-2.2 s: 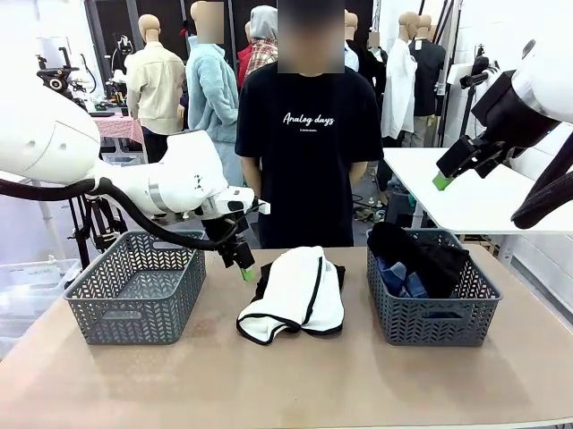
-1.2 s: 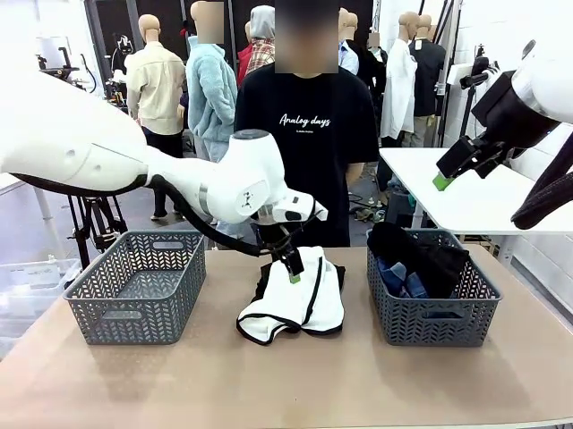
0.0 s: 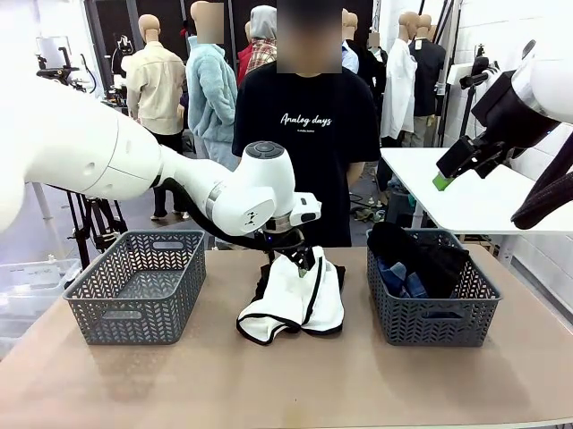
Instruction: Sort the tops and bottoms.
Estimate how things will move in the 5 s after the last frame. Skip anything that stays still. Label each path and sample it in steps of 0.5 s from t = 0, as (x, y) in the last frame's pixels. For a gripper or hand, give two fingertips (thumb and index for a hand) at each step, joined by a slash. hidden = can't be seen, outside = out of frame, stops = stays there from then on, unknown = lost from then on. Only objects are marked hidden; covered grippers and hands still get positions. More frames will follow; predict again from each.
white garment with black trim: (295, 294) (295, 295) (295, 296) (294, 296) (294, 293) (295, 280) (296, 263) (298, 246) (299, 229) (299, 214) (299, 200)
robot's left gripper: (303, 275)/(274, 261) (304, 277)/(273, 268) (307, 288)/(277, 282) (299, 287)/(284, 283) (292, 283)/(289, 282) (301, 257)/(298, 256) (309, 224)/(306, 223) (310, 211)/(307, 209) (310, 203)/(307, 201) (316, 174)/(313, 172) (309, 167)/(305, 165)

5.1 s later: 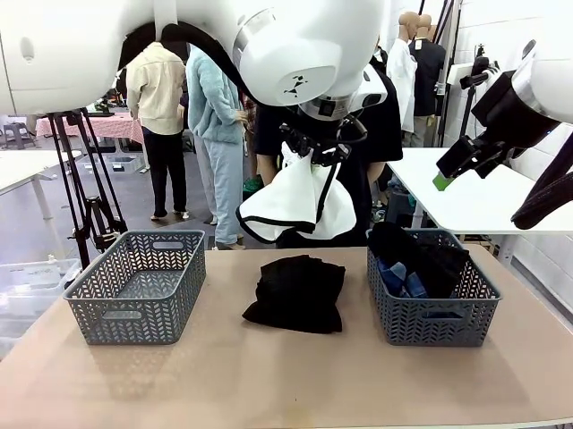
white garment with black trim: (299, 197) (299, 197) (300, 197) (300, 197) (300, 197) (300, 197) (300, 197) (300, 197) (333, 191) (395, 187) (396, 189)
hand on the right: outside outside (417, 227)/(424, 236) (439, 175)/(452, 186) (439, 169)/(448, 189) (435, 173)/(444, 193) (434, 175)/(441, 194) (433, 174)/(439, 193) (435, 173)/(440, 191) (441, 172)/(446, 191) (431, 181)/(439, 193)
robot's left gripper: (310, 169)/(306, 168) (311, 170)/(308, 168) (311, 170)/(308, 168) (311, 170)/(308, 168) (311, 170)/(308, 168) (311, 170)/(308, 168) (311, 170)/(307, 168) (311, 170)/(307, 168) (352, 140)/(348, 139) (394, 157)/(390, 157) (399, 159)/(396, 159)
robot's right gripper: (479, 175)/(439, 185) (479, 175)/(439, 185) (479, 175)/(439, 185) (479, 175)/(439, 185) (479, 175)/(439, 185) (479, 175)/(439, 185) (511, 161)/(468, 168) outside/(565, 153) outside/(567, 155) stops

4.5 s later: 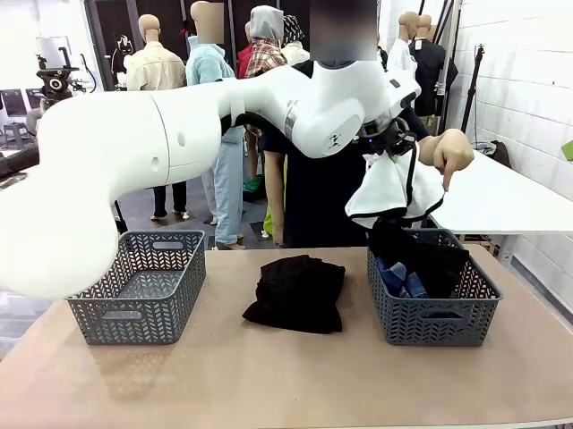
white garment with black trim: (395, 187) (396, 189) (426, 212) (427, 236) (425, 251) (421, 259) (421, 264) (424, 263) (426, 259) stops
crumpled black garment: (419, 257) (419, 257) (419, 257) (416, 261) (411, 267) (407, 274) (406, 277) (407, 274) stops
blue denim garment: (406, 286) (406, 286) (406, 286) (406, 287) (405, 290) (404, 294) stops
hand on the right: (441, 172)/(446, 191) (431, 181)/(439, 193) outside outside outside outside outside outside outside outside outside
robot's left gripper: (394, 157)/(390, 157) (399, 159)/(396, 159) (442, 185)/(438, 185) (429, 214)/(426, 215) (425, 262)/(421, 263) (421, 272)/(418, 273) (420, 279)/(416, 279) (425, 273)/(415, 274) (431, 243)/(403, 244) (443, 233)/(413, 233) (443, 232)/(414, 232)

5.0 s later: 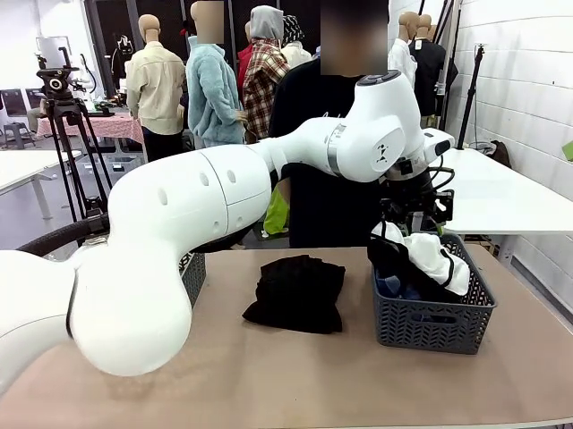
robot's left gripper: (443, 232)/(414, 232) (443, 233)/(413, 233) (443, 233)/(413, 233) (443, 233)/(413, 233) (443, 233)/(413, 233) (449, 208)/(416, 206) (400, 188)/(366, 186) (364, 172)/(322, 174) (362, 169)/(319, 171) (303, 157)/(263, 154) (172, 160)/(121, 154)

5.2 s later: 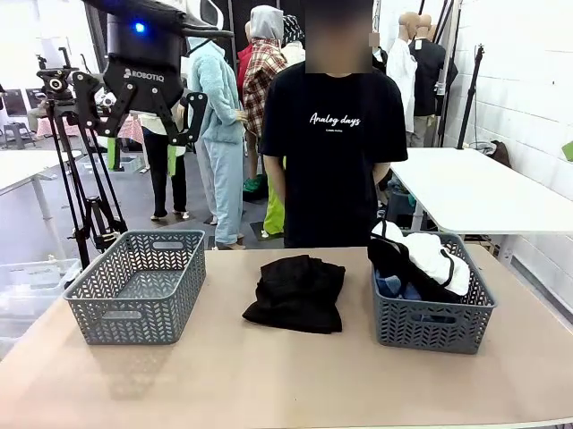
robot's left gripper: (168, 177)/(117, 171) (162, 169)/(112, 162) (80, 200)/(28, 197) (80, 200)/(28, 197) (73, 203)/(23, 200) (89, 203)/(45, 198) (96, 209)/(64, 201) (53, 232)/(24, 222) (64, 262)/(34, 253) stops
robot's right gripper: outside/(570, 153) outside/(570, 153) outside/(570, 153) outside/(570, 153) outside/(570, 153) outside/(570, 153) outside/(570, 153) outside/(570, 153) outside/(570, 153) outside/(570, 153) (569, 134)/(532, 125)

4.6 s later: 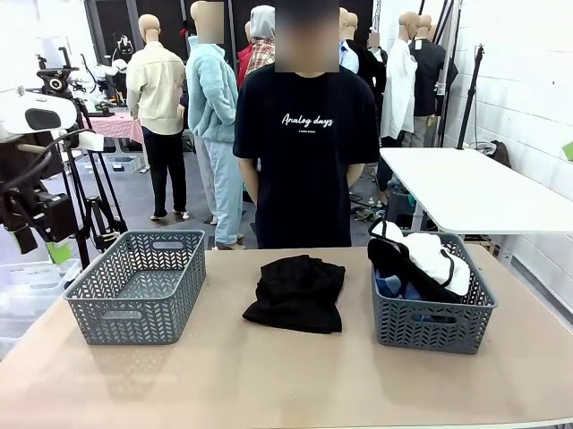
robot's right gripper: outside/(571, 150) (535, 143)/(502, 134) (427, 171)/(401, 167) (430, 166)/(403, 162) (403, 150)/(374, 154) (352, 184)/(326, 191) (342, 193)/(316, 199) (335, 201)/(310, 209) (320, 246)/(296, 255) (311, 256)/(287, 266) (311, 262)/(288, 273)

